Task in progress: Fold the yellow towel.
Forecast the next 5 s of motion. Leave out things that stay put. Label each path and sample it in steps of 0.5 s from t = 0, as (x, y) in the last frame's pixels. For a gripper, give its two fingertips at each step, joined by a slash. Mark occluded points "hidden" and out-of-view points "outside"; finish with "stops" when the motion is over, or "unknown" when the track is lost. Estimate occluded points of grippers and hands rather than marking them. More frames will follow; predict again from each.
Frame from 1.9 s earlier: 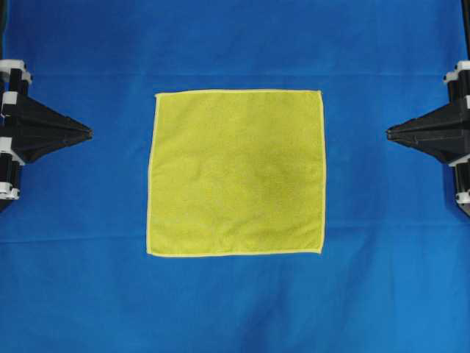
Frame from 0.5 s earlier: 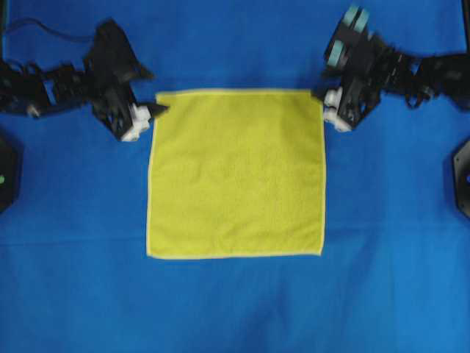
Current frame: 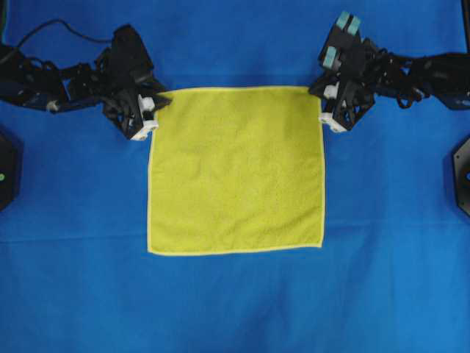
yellow towel: (237, 170) (237, 168) (238, 169) (239, 185) (239, 203) (239, 208) (239, 208) (239, 208) (239, 208) (239, 207) (238, 200)
robot's left gripper: (165, 88)/(172, 102) (167, 94)/(169, 99) (168, 88)/(170, 94) (174, 140)/(175, 146) (171, 219)/(170, 225) (177, 237)/(176, 244) (174, 218)/(168, 256) (174, 167)/(174, 203) (171, 155)/(174, 189) (166, 169)/(166, 181) (169, 169)/(169, 175)
robot's right gripper: (311, 94)/(317, 81) (311, 91)/(317, 79) (314, 84)/(321, 72) (320, 123)/(325, 110) (318, 191)/(320, 177) (314, 208)/(316, 194) (313, 230)/(316, 188) (312, 177)/(321, 138) (311, 176)/(322, 141) (315, 168)/(319, 156) (317, 167)/(320, 155)

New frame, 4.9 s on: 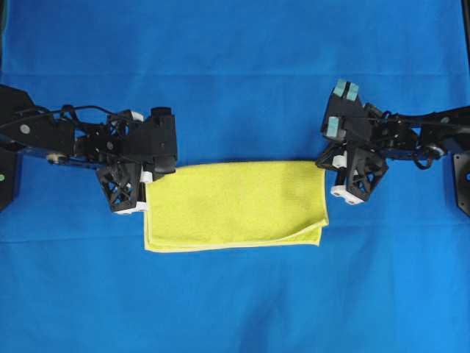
yellow towel: (236, 205) (245, 180) (256, 170) (266, 159) (278, 150) (298, 147) (327, 147) (286, 154) (270, 157) (266, 157) (262, 158)
robot's left gripper: (167, 171)/(167, 177) (179, 163)/(179, 170) (184, 172)/(184, 180) (237, 220)/(235, 228) (285, 233)/(283, 241) (319, 221)/(317, 229) (339, 225)/(337, 233) (262, 221)/(261, 228) (259, 220)/(259, 228) (262, 198)/(258, 247) (227, 191)/(221, 243)
robot's right gripper: (316, 168)/(319, 156) (322, 155)/(324, 141) (323, 132)/(326, 118) (302, 59)/(308, 47) (269, 38)/(275, 25) (300, 36)/(307, 24) (325, 45)/(332, 33) (251, 52)/(257, 41) (244, 65)/(249, 53) (241, 83)/(253, 42) (265, 90)/(277, 48)

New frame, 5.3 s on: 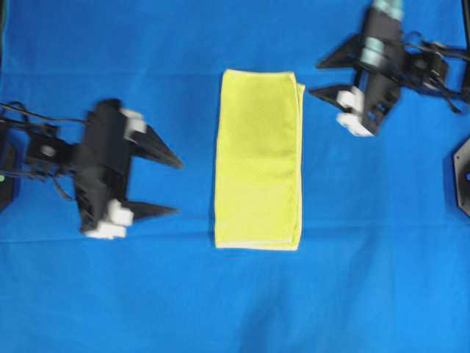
yellow towel: (259, 160) (259, 160) (259, 160) (259, 160) (259, 160) (259, 160) (259, 160) (259, 159) (258, 181) (258, 198) (258, 202)
robot's left gripper: (189, 164)/(182, 218) (150, 119)/(149, 171) (163, 93)/(168, 142) (207, 59)/(222, 98) (222, 52)/(238, 84) (228, 76)/(231, 83) (232, 74)/(235, 80) (234, 69)/(236, 76) (234, 134)/(235, 142) (224, 210)/(224, 218) (224, 225)/(223, 233)
robot's right gripper: (305, 98)/(319, 56) (342, 110)/(355, 70) (328, 99)/(344, 63) (287, 83)/(306, 51) (287, 95)/(305, 65) (295, 95)/(301, 83) (293, 92)/(300, 80) (295, 84)/(302, 71) (295, 134)/(300, 120) (295, 201)/(298, 185) (296, 216)/(299, 201)

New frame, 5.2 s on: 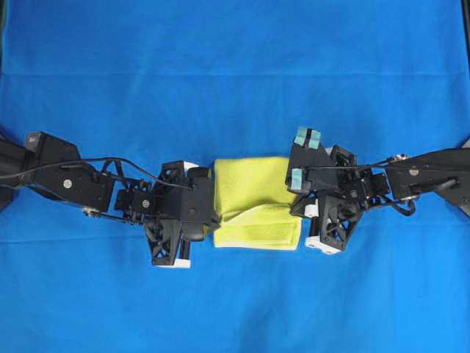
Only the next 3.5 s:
robot's left gripper: (224, 224)/(223, 234) (226, 213)/(221, 248) (207, 193)/(199, 234) (142, 163)/(133, 207) (83, 150)/(75, 192) (80, 145)/(74, 186) stops
robot's right gripper: (293, 217)/(297, 201) (287, 237)/(294, 199) (301, 220)/(305, 175) (352, 189)/(352, 141) (388, 171)/(389, 129) stops

